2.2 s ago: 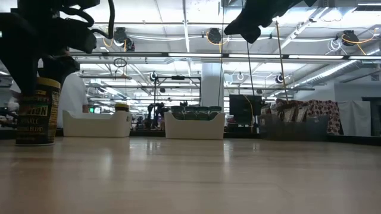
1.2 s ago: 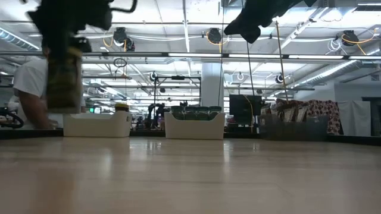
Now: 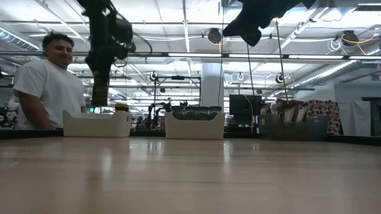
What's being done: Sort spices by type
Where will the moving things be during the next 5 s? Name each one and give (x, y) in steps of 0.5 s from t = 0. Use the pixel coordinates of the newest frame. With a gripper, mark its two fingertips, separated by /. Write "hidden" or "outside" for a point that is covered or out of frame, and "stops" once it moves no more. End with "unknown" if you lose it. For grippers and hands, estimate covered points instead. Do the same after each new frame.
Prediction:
dark spice jar with yellow lid: (101, 88) (99, 105) (104, 114) (106, 119) stops
robot's left gripper: (100, 83)/(105, 82) (99, 99)/(104, 99) (103, 107)/(108, 107) (104, 111)/(110, 111) (104, 111)/(111, 111) (105, 108)/(111, 109) (109, 84)/(116, 83) (105, 51)/(107, 36) (62, 5)/outside outside outside
robot's right gripper: (224, 33)/(224, 33) (225, 33)/(225, 33) (225, 34)/(225, 34) (225, 34)/(225, 34) (225, 34)/(225, 34) (225, 34)/(225, 34) (225, 34)/(225, 34) (225, 34)/(225, 34) (226, 28)/(226, 28) (225, 8)/(225, 8) outside

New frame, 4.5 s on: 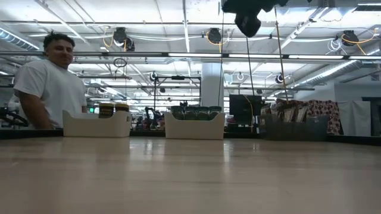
dark spice jar with yellow lid: hidden hidden hidden hidden hidden hidden hidden hidden (73, 24) (104, 56) (96, 71)
robot's left gripper: outside outside outside outside outside outside outside outside (80, 24)/(74, 7) (104, 58)/(110, 55) (96, 70)/(102, 70)
robot's right gripper: (225, 8)/(225, 8) outside outside outside outside outside outside outside outside (220, 20)/(220, 20) (217, 31)/(217, 31)

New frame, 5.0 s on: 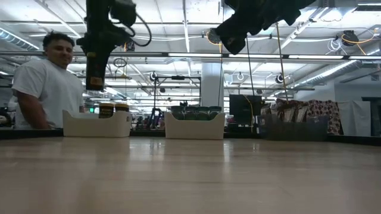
dark spice jar with yellow lid: (96, 71) (94, 81) (91, 92) (91, 98) (93, 98) (92, 97) (96, 98) (104, 103) (108, 109) (107, 114) (107, 117)
robot's left gripper: (96, 70)/(102, 70) (91, 82)/(99, 83) (88, 92)/(96, 94) (89, 94)/(98, 97) (90, 94)/(102, 97) (91, 94)/(98, 96) (101, 95)/(99, 96) (109, 100)/(104, 99) (115, 103)/(110, 102) (113, 111)/(106, 111) (114, 111)/(107, 112)
robot's right gripper: (217, 31)/(217, 31) (215, 34)/(215, 34) (215, 34)/(215, 34) (216, 34)/(216, 34) (216, 35)/(216, 35) (219, 38)/(219, 38) stops

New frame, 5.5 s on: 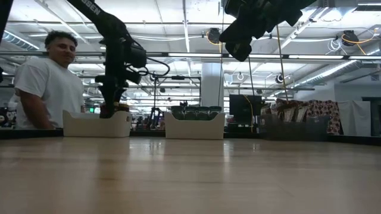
dark spice jar with yellow lid: (108, 118) (108, 118) (108, 118) (108, 118) (108, 118) (108, 118) (108, 118) (107, 118) (107, 118) (105, 116) (96, 111)
robot's left gripper: (116, 108)/(110, 109) (111, 100)/(107, 99) (112, 90)/(122, 89) (105, 89)/(121, 90) (95, 97)/(112, 98) (105, 98)/(121, 98) (103, 103)/(119, 105) (98, 110)/(115, 112) (100, 111)/(117, 113) (99, 111)/(113, 112) (90, 103)/(103, 105)

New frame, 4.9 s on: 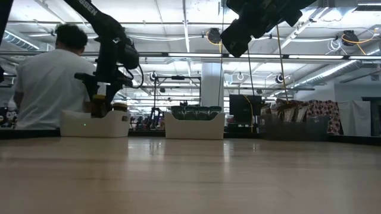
dark spice jar with yellow lid: (98, 111) (87, 108) (93, 112) (94, 118) stops
robot's left gripper: (93, 104)/(106, 106) (84, 101)/(94, 104) (88, 103)/(100, 106) (89, 109)/(101, 111) (88, 108)/(102, 112) (90, 103)/(104, 106) (106, 81)/(119, 80) (160, 54)/(169, 45) (228, 20)/outside outside outside
robot's right gripper: (223, 36)/(223, 36) (222, 35)/(222, 35) (222, 35)/(222, 35) (222, 35)/(222, 35) (222, 34)/(222, 34) (222, 34)/(222, 34) (222, 34)/(222, 34) (249, 27)/(249, 27) (326, 15)/(326, 15) (346, 3)/(346, 3) (346, 6)/(346, 6)

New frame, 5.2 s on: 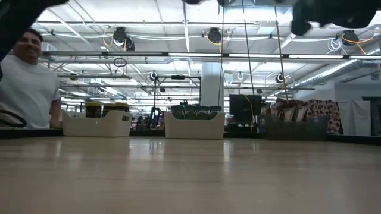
robot's left gripper: outside outside outside outside outside outside outside outside (320, 39)/(356, 25) (263, 74)/(273, 73) (225, 60)/(228, 54)
robot's right gripper: (348, 6)/(348, 6) (359, 6)/(359, 6) (358, 4)/(358, 4) (356, 1)/(356, 1) (355, 1)/(355, 1) outside outside (353, 1)/(353, 1) outside outside outside

